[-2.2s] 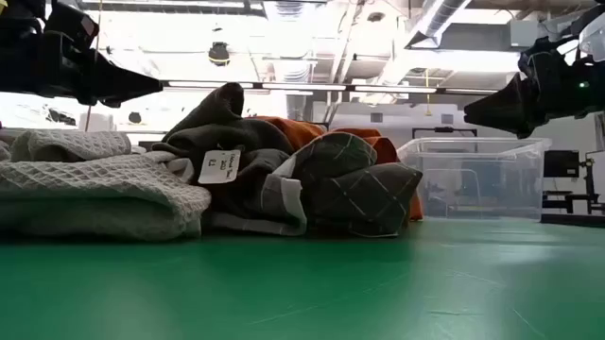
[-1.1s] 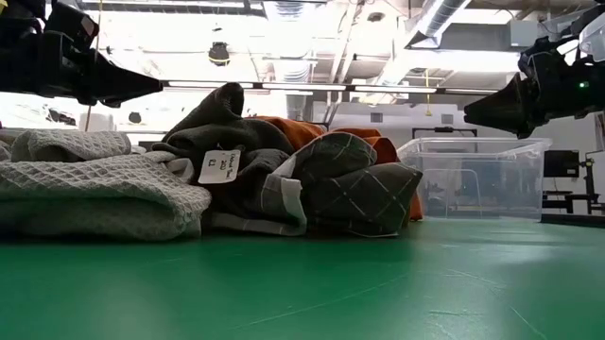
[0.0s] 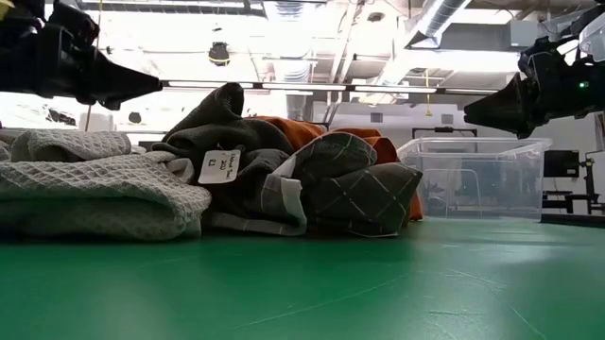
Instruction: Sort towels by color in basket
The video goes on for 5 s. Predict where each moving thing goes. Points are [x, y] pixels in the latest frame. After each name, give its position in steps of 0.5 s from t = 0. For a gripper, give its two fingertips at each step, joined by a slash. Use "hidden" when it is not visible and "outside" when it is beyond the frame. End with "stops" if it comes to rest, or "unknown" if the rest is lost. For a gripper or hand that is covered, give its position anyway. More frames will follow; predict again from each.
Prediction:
orange towel: [348, 162] [348, 162] [348, 162] [348, 162] [348, 164] [348, 165] [338, 123] [416, 19] [448, 90] [475, 140] [485, 159]
robot's left gripper: [160, 87]/[158, 85] [160, 86]/[159, 80] [154, 73]/[150, 66] [152, 56]/[150, 49] [169, 58]/[168, 43] [176, 38]/[174, 25] [183, 38]/[186, 31] [192, 44]/[196, 40] [193, 32]/[198, 28] [193, 38]/[197, 35] [192, 38]/[197, 34]
robot's right gripper: [450, 117]/[450, 124] [450, 117]/[450, 124] [448, 108]/[449, 119] [426, 72]/[421, 81] [363, 136]/[354, 136] [342, 182]/[340, 181] [342, 59]/[342, 59] outside [436, 31]/[436, 31] [463, 80]/[463, 79] [478, 104]/[478, 104]

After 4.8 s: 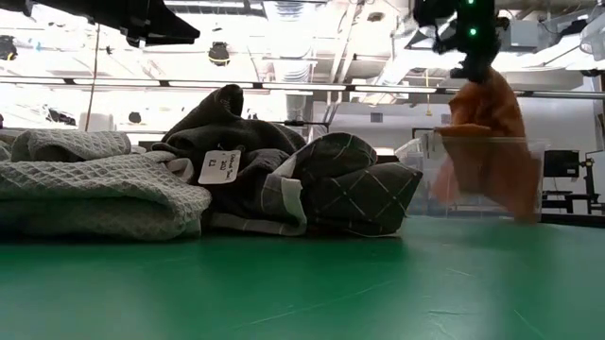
orange towel: [488, 151] [480, 172] [475, 184] [473, 189] stops
dark green towel: [228, 135] [228, 135] [228, 135] [228, 135] [228, 136] [228, 139] [244, 119] [328, 73] [429, 44] [470, 88] [481, 116]
grey towel with white tag: [246, 181] [246, 181] [246, 181] [246, 181] [246, 181] [246, 182] [250, 181] [246, 168] [242, 172] stops
robot's left gripper: [192, 38]/[197, 35] [192, 43]/[196, 39] [192, 49]/[195, 46] [197, 54]/[200, 50] [200, 53]/[200, 46] [193, 61]/[193, 55] [198, 65]/[197, 60] [197, 64]/[197, 59] [197, 64]/[197, 59] [200, 57]/[200, 51] [200, 57]/[200, 51]
robot's right gripper: [471, 83]/[471, 83] [456, 125]/[458, 123] [432, 127]/[439, 130] [354, 83]/[356, 90] [271, 95]/[269, 92] [231, 140]/[230, 125] [253, 127]/[253, 126] [320, 10]/[320, 10] outside [439, 40]/[440, 39] [441, 96]/[441, 95]

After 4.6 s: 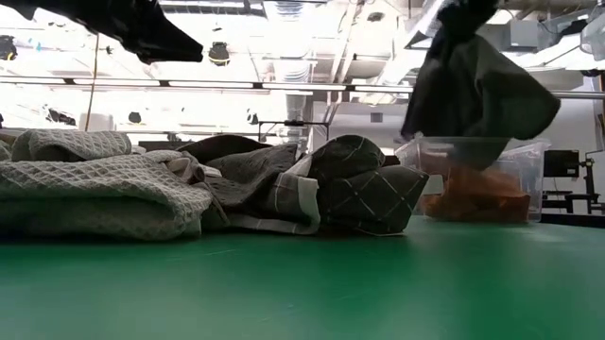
dark green towel: [475, 100] [482, 120] [489, 139] [493, 151] [493, 151] [494, 152] [489, 144] [482, 144] [475, 156] stops
robot's left gripper: [200, 56]/[201, 50] [199, 59]/[199, 54] [191, 77]/[190, 71] [190, 78]/[190, 71] [186, 85]/[186, 78] [185, 86]/[183, 78] [187, 83]/[185, 75] [194, 69]/[192, 62] [193, 71]/[191, 64] [183, 88]/[180, 84] [178, 96]/[174, 92]
robot's right gripper: [444, 51]/[445, 51] [434, 110]/[434, 110] [447, 150]/[449, 150] [436, 122]/[448, 121] [447, 96]/[451, 96] [488, 132]/[486, 121] [487, 120]/[487, 120] [421, 93]/[421, 92] [428, 155]/[429, 155] [425, 140]/[429, 139] [431, 109]/[441, 110]

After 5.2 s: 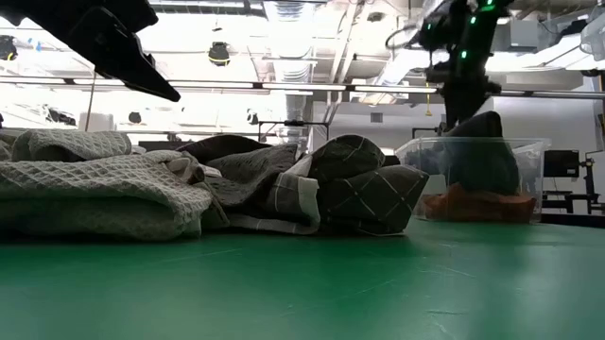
robot's right gripper: [438, 129]/[448, 129] [438, 171]/[449, 170] [437, 131]/[450, 131] [436, 173]/[449, 172] [434, 144]/[447, 142] [434, 125]/[444, 120] [435, 144]/[442, 140] [436, 140]/[436, 140] [429, 124]/[432, 123] [450, 155]/[459, 152] [444, 129]/[453, 128]

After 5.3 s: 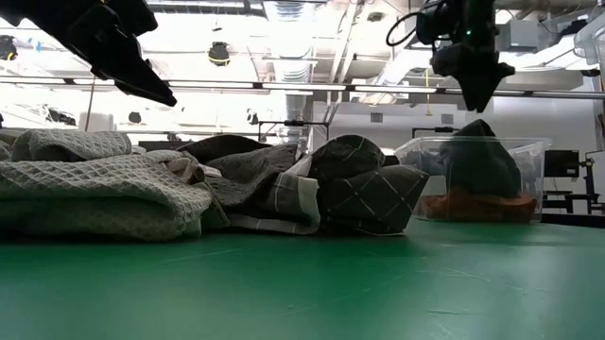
grey towel with white tag: [242, 174] [242, 174] [242, 174] [242, 174] [242, 174] [242, 174] [243, 166] [288, 121] [365, 97] [419, 106] [459, 126]
robot's left gripper: [174, 100]/[171, 95] [174, 101]/[170, 96] [171, 104]/[168, 99] [174, 100]/[170, 93] [175, 107]/[171, 100] [171, 79]/[166, 73] [166, 71]/[162, 65] [171, 64]/[168, 56] stops
robot's right gripper: [461, 111]/[469, 112] [445, 145]/[454, 144] [448, 167]/[454, 166] [425, 87]/[431, 88] [326, 70]/[328, 75] [261, 127]/[268, 124] [244, 154]/[246, 152] [309, 30]/[309, 30] outside outside outside

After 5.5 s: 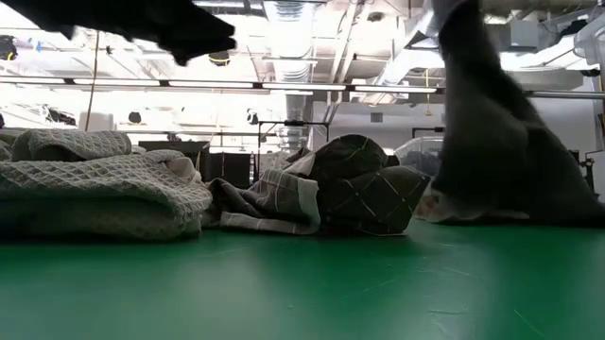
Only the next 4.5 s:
grey towel with white tag: [499, 146] [497, 155] [495, 163] [493, 168] stops
robot's left gripper: [236, 43]/[236, 33] [275, 74]/[276, 66] [253, 56]/[250, 46] [225, 52]/[220, 42] [219, 47]/[214, 36] [214, 61]/[207, 51] [206, 53]/[201, 40] [186, 35]/[180, 22] [184, 42]/[177, 32] [180, 51]/[173, 41]
robot's right gripper: outside [422, 29]/[422, 28] [448, 93]/[449, 93] [455, 169]/[458, 168] [435, 151]/[448, 150] [416, 99]/[426, 99] [405, 106]/[392, 97] [427, 176]/[404, 167] [438, 194]/[411, 190] [447, 194]/[436, 193]

